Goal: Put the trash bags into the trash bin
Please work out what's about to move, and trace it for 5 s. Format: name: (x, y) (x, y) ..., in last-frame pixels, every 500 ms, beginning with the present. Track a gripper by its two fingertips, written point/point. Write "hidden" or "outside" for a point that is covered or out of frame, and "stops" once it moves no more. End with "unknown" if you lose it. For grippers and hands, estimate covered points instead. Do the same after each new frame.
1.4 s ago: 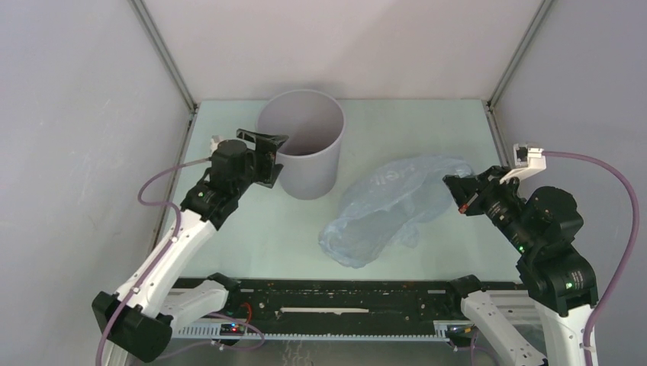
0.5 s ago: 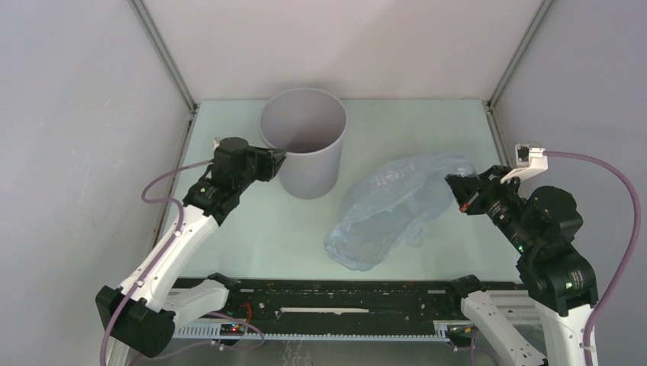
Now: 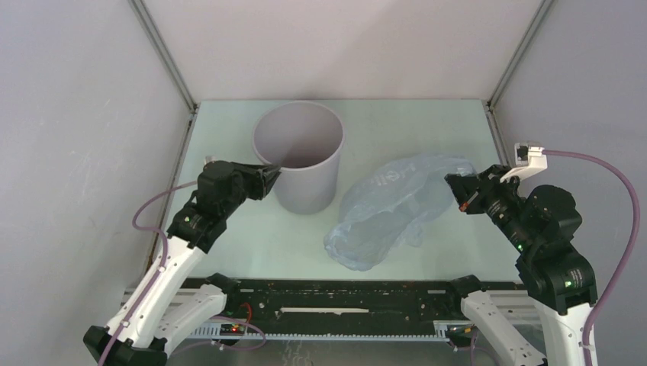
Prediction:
translucent blue trash bag: (392, 207) (393, 207) (393, 207) (395, 206) (399, 203) (396, 183) (396, 116) (277, 95) (303, 109) (287, 114) (300, 119)
robot's left gripper: (279, 167)/(279, 165) (284, 193)/(285, 170) (309, 216)/(325, 205) (333, 233)/(357, 235) (344, 236)/(345, 236) (386, 134)/(386, 134) (292, 39)/(292, 39) (187, 31)/(187, 31) (286, 22)/(286, 22) (262, 10)/(262, 10) (265, 22)/(288, 11)
robot's right gripper: (448, 174)/(448, 174) (447, 174)/(447, 174) (446, 174)/(446, 174) (445, 174)/(445, 174) (446, 175)/(446, 175) (466, 161)/(466, 161) (483, 86)/(483, 86) (373, 51)/(373, 51) (388, 86)/(388, 86) (394, 97)/(394, 97) (402, 104)/(402, 104)

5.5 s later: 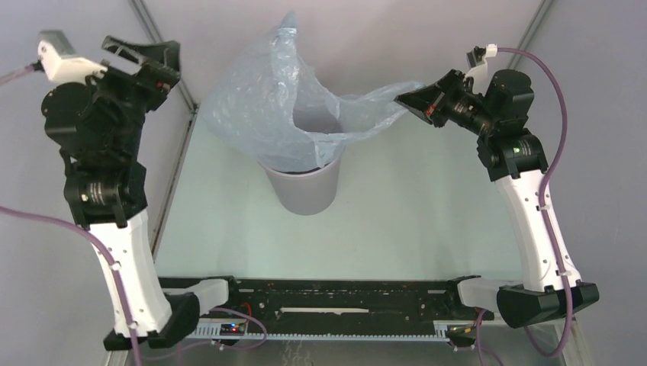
translucent blue trash bag: (290, 109) (296, 106) (315, 118) (325, 130) (321, 131) (328, 136) (348, 147) (362, 157) (359, 161) (360, 164) (354, 160)
gray trash bin: (299, 158) (299, 158) (299, 158) (299, 158) (299, 158) (309, 162) (334, 174) (350, 182) stops
robot's left gripper: (160, 66)/(179, 41) (226, 124)/(232, 99) (269, 110)/(274, 95) (287, 132)/(291, 116) (267, 114)/(284, 96) (233, 111)/(245, 91) (281, 145)/(287, 126) (284, 161)/(295, 140) (314, 99)/(329, 106) (358, 125)/(375, 132) (330, 113)/(331, 113)
robot's right gripper: (398, 97)/(398, 97) (401, 96)/(401, 96) (396, 95)/(396, 95) (385, 91)/(385, 91) (381, 92)/(381, 92) (382, 97)/(382, 97) (390, 100)/(390, 100) (402, 112)/(402, 112) (392, 125)/(392, 125) (394, 127)/(394, 127) (401, 129)/(401, 129)

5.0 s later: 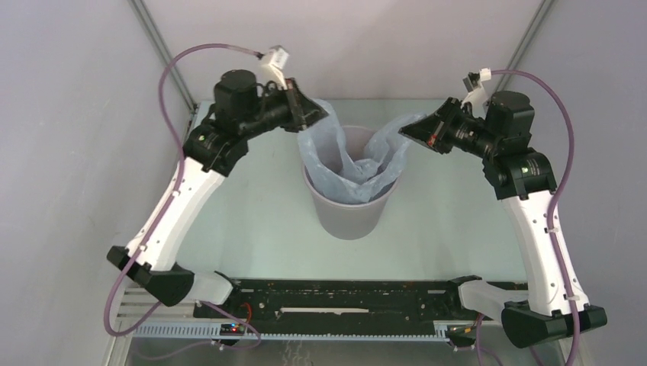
robot's left gripper: (327, 111)/(327, 111) (300, 125)/(300, 125) (303, 126)/(304, 126) (301, 130)/(303, 129) (300, 130)/(301, 130) (293, 126)/(293, 126) (283, 127)/(283, 127) (283, 137)/(287, 133) (275, 149)/(290, 133) (295, 160)/(300, 154) (299, 170)/(299, 170)
robot's right gripper: (402, 129)/(402, 129) (408, 152)/(408, 152) (411, 152)/(422, 156) (398, 139)/(425, 130) (386, 137)/(405, 115) (403, 120)/(403, 120) (416, 122)/(416, 122) (401, 142)/(416, 143) (396, 151)/(422, 161) (395, 169)/(404, 176) (405, 180)/(405, 180)

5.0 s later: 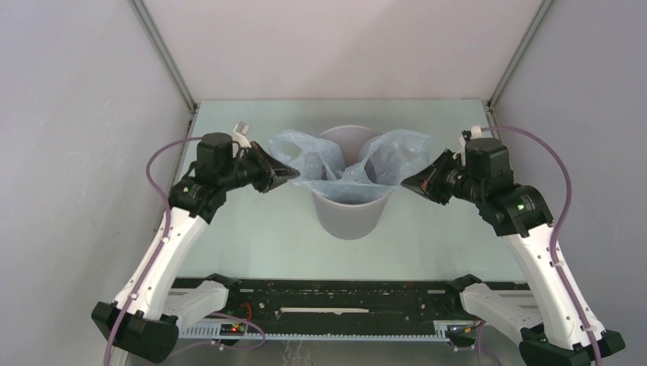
translucent blue trash bag: (350, 165) (352, 171) (353, 177) (354, 181) (357, 180) (355, 181) (350, 182) (353, 182) (353, 181) (352, 177) (351, 173)
robot's left gripper: (298, 172)/(298, 172) (298, 191)/(298, 191) (297, 197)/(297, 197) (299, 203)/(299, 203) (282, 200)/(300, 189) (254, 202)/(277, 196) (248, 160)/(274, 160) (278, 155)/(299, 170) (279, 169)/(296, 186) (285, 160)/(285, 161) (297, 149)/(297, 149)
robot's right gripper: (404, 182)/(404, 182) (399, 201)/(399, 201) (405, 204)/(405, 204) (403, 204)/(403, 204) (406, 204)/(422, 208) (429, 209)/(455, 201) (423, 171)/(451, 154) (397, 161)/(419, 136) (382, 155)/(397, 131) (387, 131)/(387, 131) (386, 126)/(386, 126)

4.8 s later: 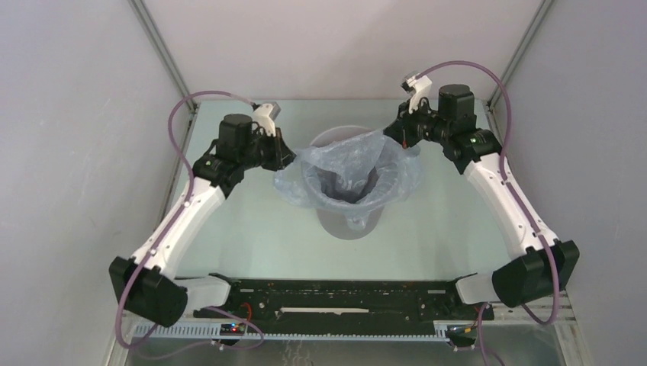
robot's left gripper: (295, 156)/(295, 156) (304, 144)/(304, 144) (306, 153)/(306, 153) (297, 155)/(306, 151) (279, 165)/(300, 156) (287, 176)/(294, 173) (298, 180)/(300, 179) (303, 191)/(304, 191) (302, 198)/(307, 196) (290, 198)/(305, 192) (309, 205)/(316, 202)
robot's right gripper: (385, 130)/(385, 130) (386, 120)/(386, 120) (388, 131)/(389, 131) (392, 132)/(414, 135) (407, 151)/(430, 156) (417, 161)/(421, 162) (412, 174)/(412, 175) (401, 186)/(402, 186) (396, 185)/(412, 191) (400, 179)/(421, 185) (401, 177)/(416, 187)

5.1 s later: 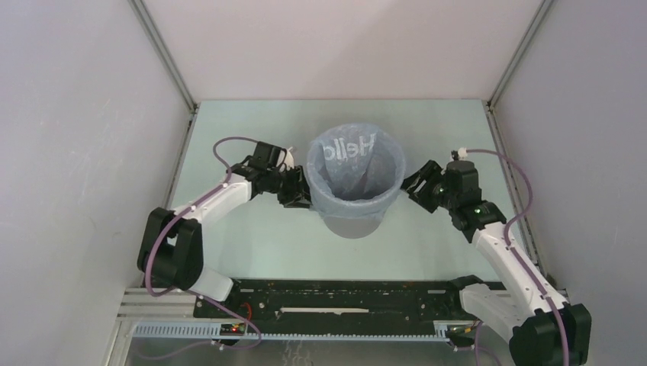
robot's left gripper: (311, 206)/(318, 203) (310, 211)/(321, 208) (288, 200)/(303, 197) (297, 199)/(307, 196) (302, 199)/(310, 196) (303, 198)/(311, 195) (305, 194)/(314, 191) (305, 194)/(314, 191) (303, 192)/(315, 189) (302, 187)/(314, 184) (307, 188)/(319, 185)
robot's right gripper: (397, 184)/(409, 195) (396, 193)/(408, 205) (409, 139)/(431, 141) (343, 160)/(356, 157) (326, 165)/(346, 161) (333, 160)/(357, 154) (332, 180)/(352, 175) (328, 181)/(350, 176) (329, 181)/(351, 175) (335, 169)/(359, 163) (334, 186)/(357, 182)

